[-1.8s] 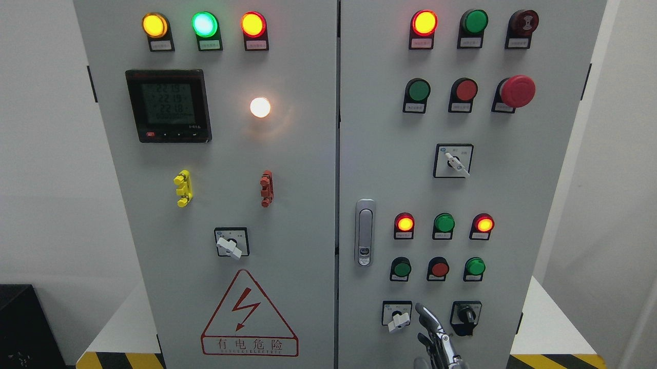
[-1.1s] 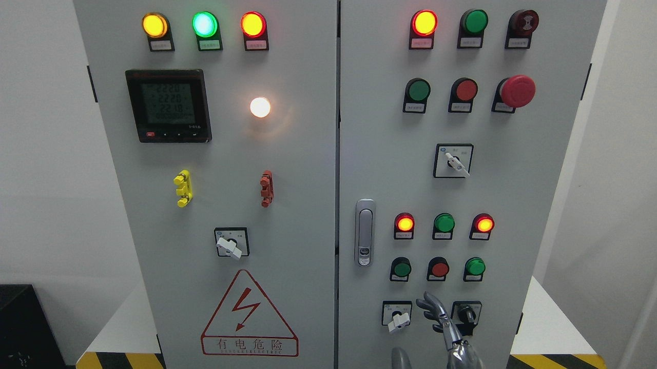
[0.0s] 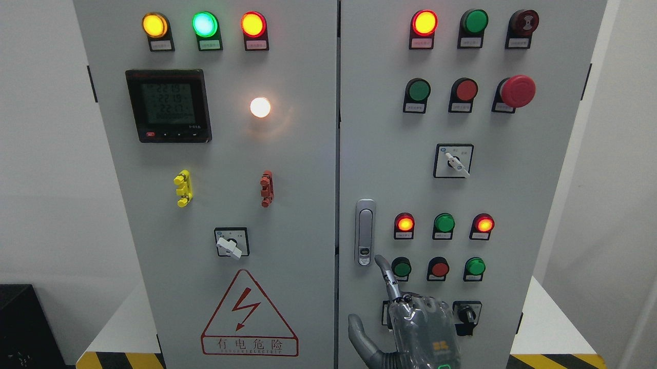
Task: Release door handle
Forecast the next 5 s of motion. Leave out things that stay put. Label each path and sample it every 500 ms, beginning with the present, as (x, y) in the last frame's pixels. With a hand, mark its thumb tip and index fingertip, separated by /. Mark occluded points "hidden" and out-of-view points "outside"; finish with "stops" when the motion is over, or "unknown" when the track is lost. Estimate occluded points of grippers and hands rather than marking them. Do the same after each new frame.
five-fingered robot hand: (353, 317)/(378, 257) (346, 313)/(366, 254) (344, 308)/(363, 252) (343, 307)/(362, 252) (344, 308)/(363, 253) (344, 309)/(364, 253) (345, 311)/(365, 253) (345, 312)/(365, 255) (345, 315)/(365, 257) stops

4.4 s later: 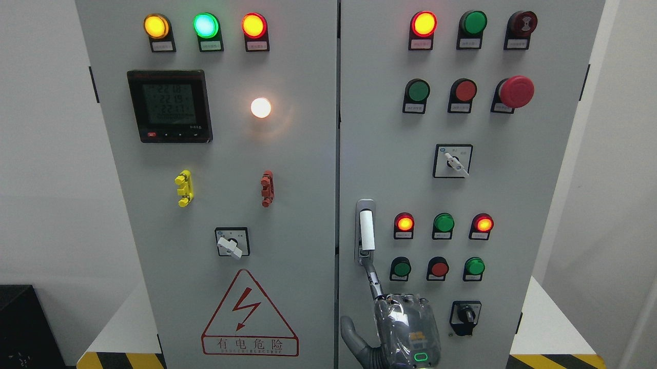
five-fingered robot hand: (346, 318)/(365, 259) (346, 320)/(365, 260) (345, 320)/(365, 260) (345, 319)/(365, 260) (345, 315)/(366, 261) (349, 307)/(370, 269) (352, 297)/(374, 269) (353, 282)/(380, 257) (353, 267)/(387, 245) (354, 258)/(389, 236) (356, 251)/(390, 229)

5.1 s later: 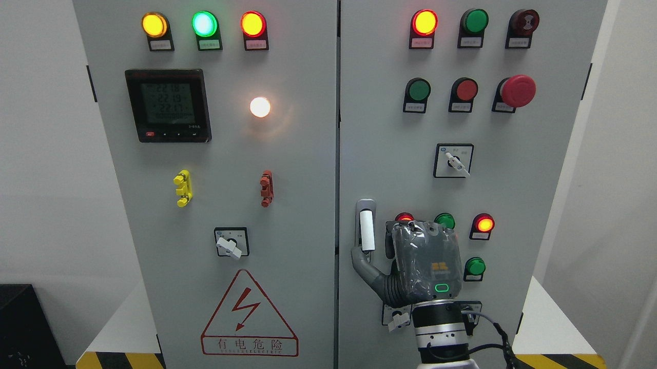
silver door handle lever: (366, 230) (369, 230) (372, 230) (375, 228) (377, 226) (379, 223) stops
five-fingered robot hand: (356, 249)/(390, 228) (360, 247)/(394, 228) (366, 245)/(400, 230) (375, 246)/(409, 229) (382, 242)/(415, 227) (385, 236)/(418, 223) (388, 237)/(422, 225) (394, 249)/(428, 238) (400, 260)/(433, 252) (420, 271)/(453, 242) (436, 280)/(470, 234)

